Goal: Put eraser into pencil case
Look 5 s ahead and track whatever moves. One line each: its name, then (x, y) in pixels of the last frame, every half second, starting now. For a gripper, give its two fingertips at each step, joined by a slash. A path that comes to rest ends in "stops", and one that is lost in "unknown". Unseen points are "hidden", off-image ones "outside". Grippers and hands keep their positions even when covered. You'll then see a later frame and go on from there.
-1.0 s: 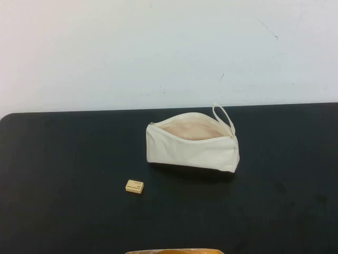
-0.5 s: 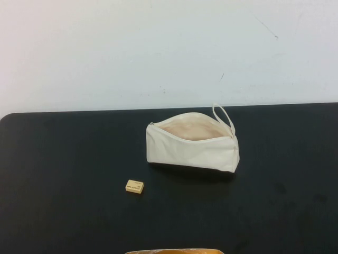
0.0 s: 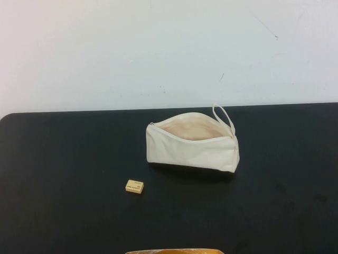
robot's left gripper: outside outside outside outside outside (3, 181)/(3, 181) (66, 175)/(66, 175) (118, 169)/(130, 174) (123, 180)/(144, 186) (125, 189)/(145, 194) (127, 190)/(140, 193)

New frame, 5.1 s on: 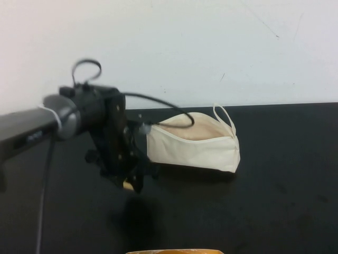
robot's left gripper: (125, 186)/(138, 189) (149, 99)/(163, 100) (171, 113)/(186, 115) (180, 99)/(185, 100) outside outside outside outside outside outside outside

